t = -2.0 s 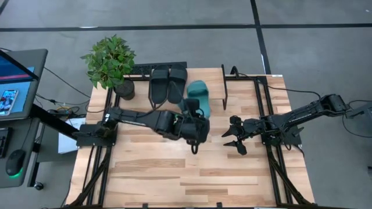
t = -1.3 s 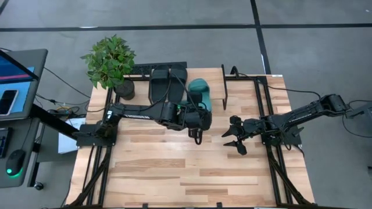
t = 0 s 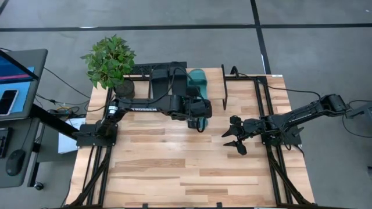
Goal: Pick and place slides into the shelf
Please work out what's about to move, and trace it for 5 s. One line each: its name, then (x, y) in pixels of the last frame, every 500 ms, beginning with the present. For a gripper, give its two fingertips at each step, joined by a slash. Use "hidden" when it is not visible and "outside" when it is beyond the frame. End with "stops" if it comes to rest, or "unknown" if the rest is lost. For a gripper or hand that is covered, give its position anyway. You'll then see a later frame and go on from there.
robot's left gripper: (199, 103)/(199, 103) (198, 106)/(198, 106) (198, 108)/(198, 108) (196, 108)/(196, 108) (196, 105)/(196, 111) (195, 100)/(196, 106) (200, 96)/(200, 102) (198, 102)/(197, 104) (192, 114)/(192, 114) (191, 132)/(191, 132) (191, 129)/(191, 129)

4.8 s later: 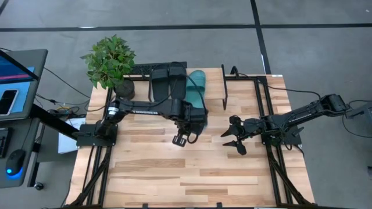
teal slide sandal: (195, 91) (195, 91) (195, 91) (196, 89) (196, 86) (197, 84) stops
robot's left gripper: (189, 132)/(189, 132) (192, 125)/(192, 125) (193, 119)/(193, 119) (193, 111)/(193, 111) (195, 108)/(195, 108) (195, 104)/(195, 104) (194, 106)/(194, 106) (193, 115)/(193, 116) (199, 112)/(199, 112) (182, 123)/(182, 123) (167, 139)/(167, 139)
robot's right gripper: (223, 145)/(221, 137) (223, 145)/(221, 137) (223, 145)/(221, 137) (223, 145)/(221, 137) (223, 145)/(221, 137) (223, 145)/(221, 137) (223, 145)/(221, 137) (223, 148)/(220, 140) (226, 156)/(222, 148) (229, 163)/(224, 154) (218, 163)/(213, 154)

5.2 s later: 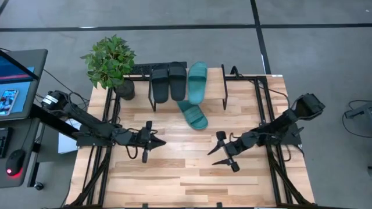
robot's right gripper: (212, 164)/(208, 155) (198, 143)/(199, 134) (201, 140)/(201, 132) (206, 136)/(205, 129) (209, 130)/(208, 123) (209, 131)/(207, 124) (207, 132)/(205, 125) (206, 130)/(203, 123) (203, 130)/(200, 124) stops

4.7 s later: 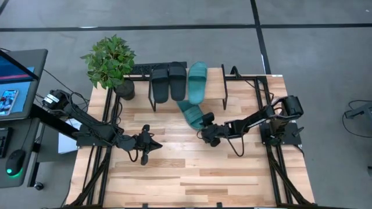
robot's left gripper: (163, 146)/(163, 146) (163, 146)/(163, 146) (163, 146)/(163, 146) (163, 146)/(163, 146) (163, 146)/(163, 146) (166, 141)/(166, 141) (171, 132)/(171, 132) (189, 140)/(189, 140) (193, 138)/(193, 139) (193, 132)/(192, 136) (198, 133)/(196, 141)
robot's right gripper: (202, 130)/(200, 124) (203, 130)/(201, 125) (203, 131)/(200, 125) (202, 130)/(200, 125) (204, 135)/(201, 129) (223, 140)/(223, 134) (222, 142)/(224, 137) (222, 147)/(223, 142) (219, 147)/(221, 142) stops

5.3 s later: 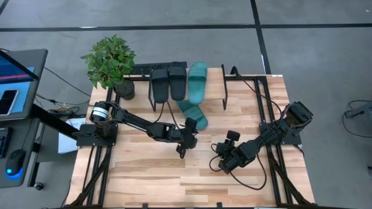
teal slide sandal: (192, 114) (192, 114) (192, 114) (192, 114) (192, 114) (192, 114) (193, 114) (193, 114) (193, 114) (190, 117) (186, 122)
robot's left gripper: (199, 133)/(196, 141) (199, 132)/(196, 140) (202, 133)/(200, 141) (200, 133)/(198, 142) (198, 134)/(197, 142) (204, 131)/(202, 139) (200, 126)/(199, 134) (199, 124)/(198, 132) (197, 127)/(197, 133) (193, 137)/(193, 137) (186, 146)/(186, 146)

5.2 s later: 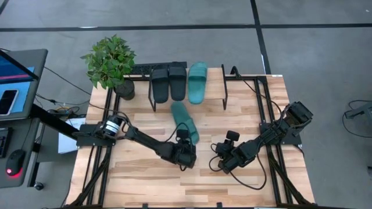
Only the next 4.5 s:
teal slide sandal: (185, 124) (180, 131) (178, 136) (176, 140) (174, 143) (174, 146) (176, 149) (177, 152) (178, 154) (180, 155)
robot's left gripper: (184, 148)/(184, 148) (182, 151)/(182, 151) (177, 159)/(177, 159) (163, 156)/(163, 156) (156, 157)/(156, 157) (154, 160)/(154, 160) (155, 161)/(155, 161) stops
robot's right gripper: (219, 150)/(221, 145) (219, 150)/(221, 145) (218, 148)/(220, 143) (217, 141)/(219, 137) (213, 141)/(214, 137) (211, 148)/(211, 146) (201, 160)/(201, 160) (196, 150)/(196, 149) (196, 151)/(196, 149) (190, 152)/(188, 150)

